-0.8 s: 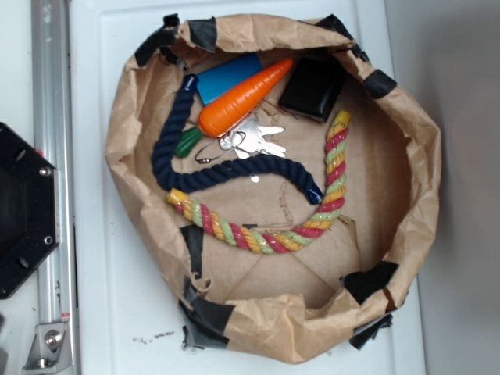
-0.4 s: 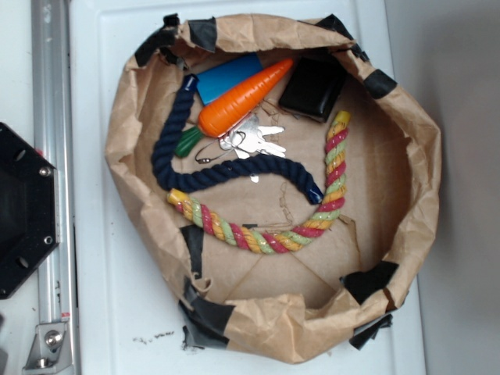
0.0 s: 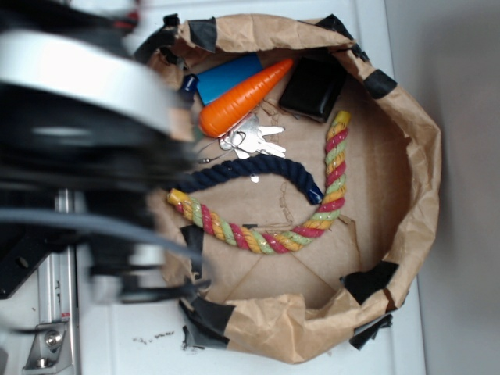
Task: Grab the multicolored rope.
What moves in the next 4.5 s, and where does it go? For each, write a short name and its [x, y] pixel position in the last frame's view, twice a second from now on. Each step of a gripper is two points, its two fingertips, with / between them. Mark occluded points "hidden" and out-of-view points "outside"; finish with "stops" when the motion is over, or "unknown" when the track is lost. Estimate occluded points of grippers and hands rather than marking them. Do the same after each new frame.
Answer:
multicolored rope: [287, 236] [287, 236] [287, 236] [298, 237] [297, 238] [297, 239] [296, 240] [295, 241] [289, 210] [275, 181]
dark blue rope: [205, 175] [205, 175] [205, 175] [227, 183] [228, 183] [228, 183] [228, 183] [228, 183] [227, 174] [227, 169]
silver keys on a ring: [248, 141] [249, 142] [251, 143] [259, 158] [256, 160] [255, 168] [255, 170] [255, 170] [253, 162] [252, 158]
black robot gripper: [117, 270]/[117, 145] [235, 253]/[236, 127] [220, 248]/[223, 139] [236, 248]/[240, 144] [250, 230]/[255, 139] [266, 252]/[266, 151] [266, 275]/[265, 185] [263, 265]/[262, 224] [257, 224]/[257, 199] [250, 194]/[250, 170]

